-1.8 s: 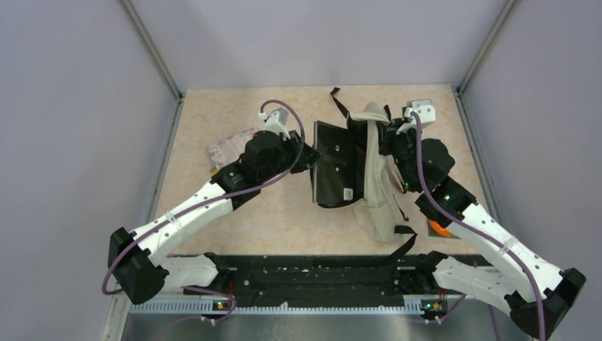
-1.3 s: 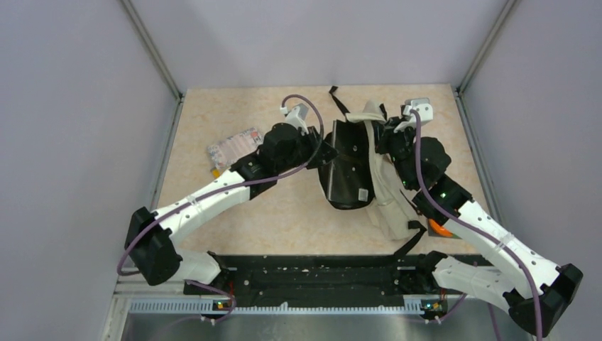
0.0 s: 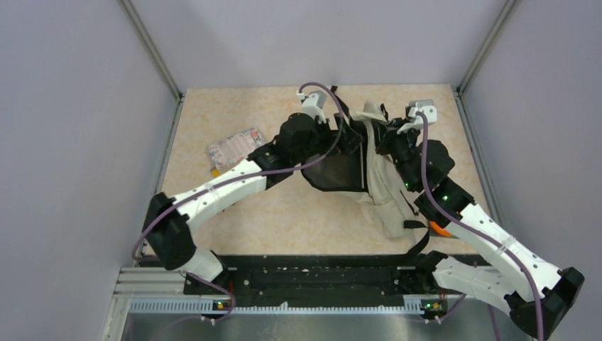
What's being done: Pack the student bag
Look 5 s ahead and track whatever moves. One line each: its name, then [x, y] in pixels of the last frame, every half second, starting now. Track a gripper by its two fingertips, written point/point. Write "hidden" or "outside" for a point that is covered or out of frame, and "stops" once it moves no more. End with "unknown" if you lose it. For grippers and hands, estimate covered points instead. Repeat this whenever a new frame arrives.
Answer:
cream backpack: [371, 171] [371, 171] [365, 169] [351, 166] [343, 169] stops
robot's left gripper: [340, 139]/[362, 139] [290, 165]/[315, 163] [313, 156]/[313, 156] [328, 112]/[328, 112] [280, 136]/[298, 137] [227, 132]/[255, 128] [205, 159]/[223, 143] [200, 171]/[207, 152] [206, 166]/[212, 150] [217, 157]/[221, 143] [222, 154]/[222, 151]
robot's right gripper: [374, 119]/[376, 119] [374, 119]/[375, 119] [374, 120]/[375, 120] [390, 115]/[392, 115] [378, 120]/[380, 119] [377, 121]/[378, 120] stops

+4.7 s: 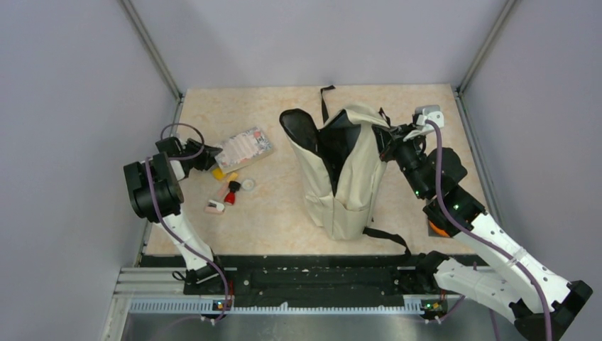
cream backpack: [342, 170] [342, 170] [343, 171] [344, 171] [344, 172] [345, 175] [348, 173] [350, 172] [351, 172] stops
floral-cover book: [242, 149] [243, 147] [255, 120] [274, 100] [309, 120] [295, 152] [307, 156] [316, 159] [323, 158] [336, 156] [349, 170]
robot's left gripper: [220, 156]/[222, 150] [220, 147]/[220, 144] [222, 116]/[225, 115] [242, 88]/[246, 88] [278, 110]/[283, 110] [267, 145]/[271, 143] [285, 144]/[289, 143] [291, 149]/[296, 148] [300, 144]/[304, 143] [316, 143]/[321, 140] [303, 125]/[326, 119]
robot's right gripper: [375, 124]/[377, 124] [376, 124]/[377, 124] [377, 125]/[378, 124] [376, 124]/[378, 124] [376, 124]/[377, 124] [376, 122]/[378, 122] [372, 116]/[374, 116] [377, 111]/[378, 111] [366, 122]/[367, 121] [367, 122]/[368, 122] [375, 124]/[376, 124]

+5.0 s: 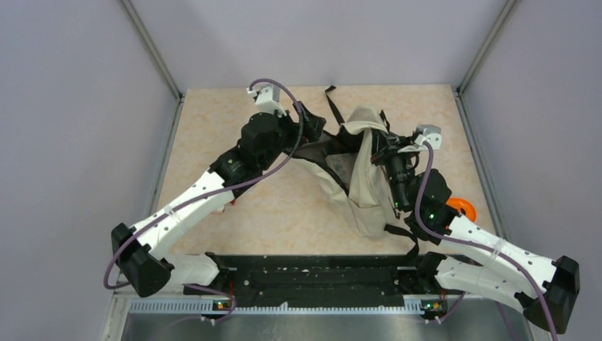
cream backpack: [356, 171] [353, 171] [346, 168] [334, 163] [329, 164] [329, 170] [328, 177] [323, 168] [315, 162] [310, 160] [305, 160]
floral-cover book: [350, 170] [350, 170] hidden hidden hidden hidden [344, 188] [337, 183] [329, 178] hidden hidden
robot's left gripper: [299, 125]/[323, 119] [263, 132]/[286, 126] [287, 143]/[289, 143] [312, 145]/[312, 145] [351, 142]/[352, 142] [286, 149]/[309, 166] [286, 165]/[310, 176] [293, 163]/[293, 163] [288, 161]/[288, 161] [280, 154]/[280, 154] [277, 152]/[277, 152]
robot's right gripper: [375, 124]/[376, 124] [379, 128]/[380, 128] [372, 127]/[373, 127] [323, 105]/[325, 104] [313, 102]/[314, 101] [317, 123]/[318, 122] [312, 124]/[313, 123] [315, 121]/[331, 108] [364, 161]/[385, 142] [353, 204]/[368, 188] [333, 183]/[334, 182]

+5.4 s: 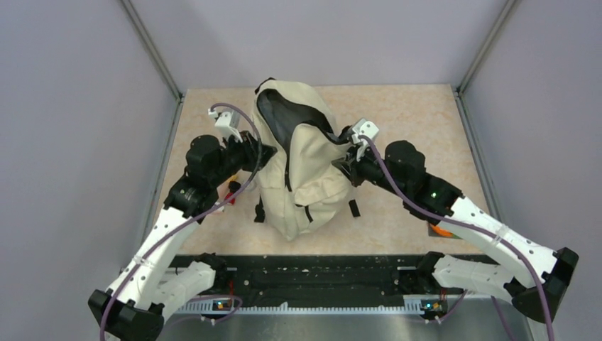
robot's left gripper: [270, 148]/[275, 148] [249, 166]/[268, 174] [276, 186]/[287, 189] [283, 199]/[291, 197] [285, 194]/[291, 190] [292, 188]/[293, 187] [286, 182]/[286, 182] [283, 184]/[285, 182] [281, 184]/[283, 182] [283, 183]/[283, 183] [283, 162]/[283, 162]

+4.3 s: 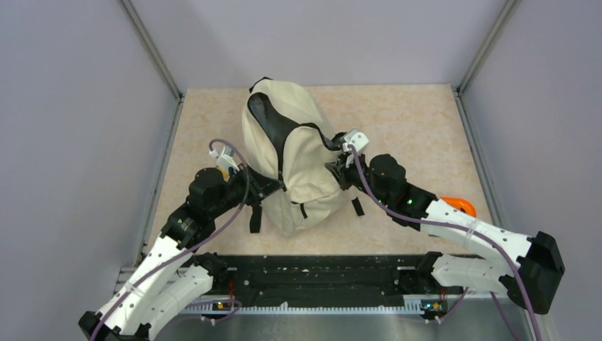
cream backpack: [294, 157] [296, 157] [299, 156] [304, 151] [309, 152] [310, 154] [310, 155] [309, 155] [310, 156] [310, 159] [310, 162]
robot's left gripper: [282, 184]/[283, 183] [283, 175]/[283, 175] [283, 130]/[283, 130] [287, 113]/[287, 113] [287, 121]/[287, 121] [288, 127]/[288, 127] [287, 129]/[287, 129] [287, 129]/[287, 129] [286, 129]/[286, 129] [273, 131]/[281, 132] [266, 155]/[284, 168]
robot's right gripper: [326, 163]/[327, 163] [326, 163]/[327, 163] [327, 165]/[327, 165] [326, 172]/[336, 162] [339, 157]/[360, 130] [296, 153]/[307, 126] [286, 142]/[293, 122] [284, 137]/[286, 130] [286, 133]/[286, 132] stops

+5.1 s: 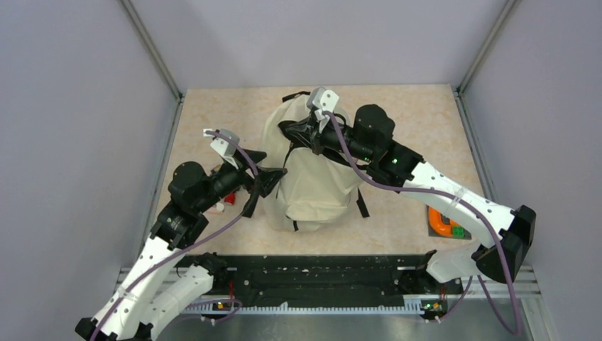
robot's left gripper: [267, 154]/[286, 168] [279, 151]/[290, 158] [281, 156]/[281, 156] [283, 159]/[283, 159] [282, 160]/[282, 160] [282, 160]/[282, 160] [280, 159]/[280, 159] [280, 159]/[280, 159] [281, 153]/[281, 153] [276, 151]/[276, 151] [259, 146]/[272, 153]
robot's right gripper: [286, 128]/[286, 127] [286, 129]/[286, 128] [298, 142]/[304, 132] [297, 166]/[304, 138] [295, 163]/[297, 132] [284, 156]/[285, 136] [286, 159]/[285, 146] [285, 144]/[285, 143] [316, 118]/[317, 117] [356, 106]/[357, 106] [346, 114]/[347, 114]

